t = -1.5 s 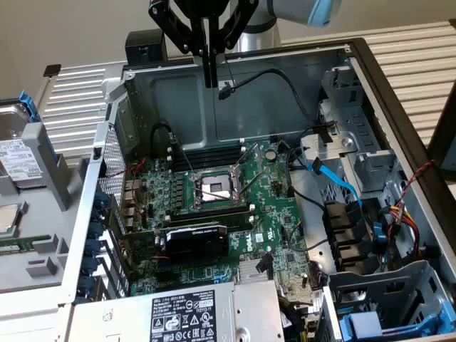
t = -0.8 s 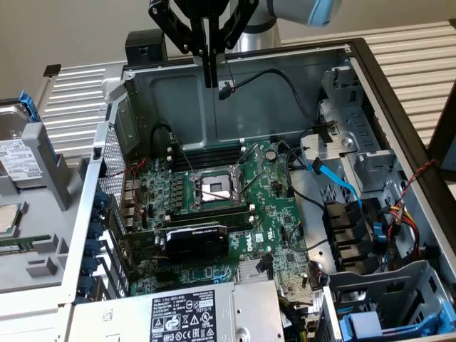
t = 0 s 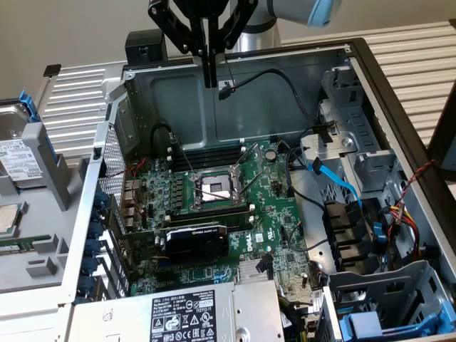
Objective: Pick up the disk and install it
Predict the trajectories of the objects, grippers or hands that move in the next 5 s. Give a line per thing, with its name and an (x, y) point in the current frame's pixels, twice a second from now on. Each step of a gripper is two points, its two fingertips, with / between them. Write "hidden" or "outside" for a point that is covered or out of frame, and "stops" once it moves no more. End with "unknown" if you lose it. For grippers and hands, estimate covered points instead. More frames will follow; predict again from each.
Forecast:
black two-finger gripper: (207, 87)/(214, 86) (194, 89)/(200, 88) (181, 90)/(187, 90) (167, 92)/(174, 91) (152, 94)/(158, 93) (135, 96)/(142, 95) (125, 95)/(132, 94) (113, 94)/(120, 93) (99, 94)/(107, 93) (86, 94)/(93, 93) (75, 95)/(82, 94)

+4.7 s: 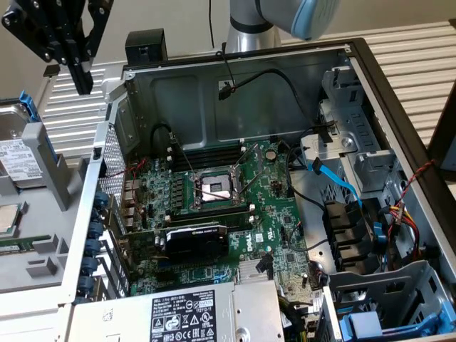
black two-finger gripper: (81, 94)/(88, 93) (72, 95)/(79, 94) (63, 96)/(70, 95) (54, 96)/(61, 96) (48, 95)/(56, 95) (42, 92)/(49, 92) (33, 92)/(40, 91) (21, 94)/(28, 93) outside outside outside

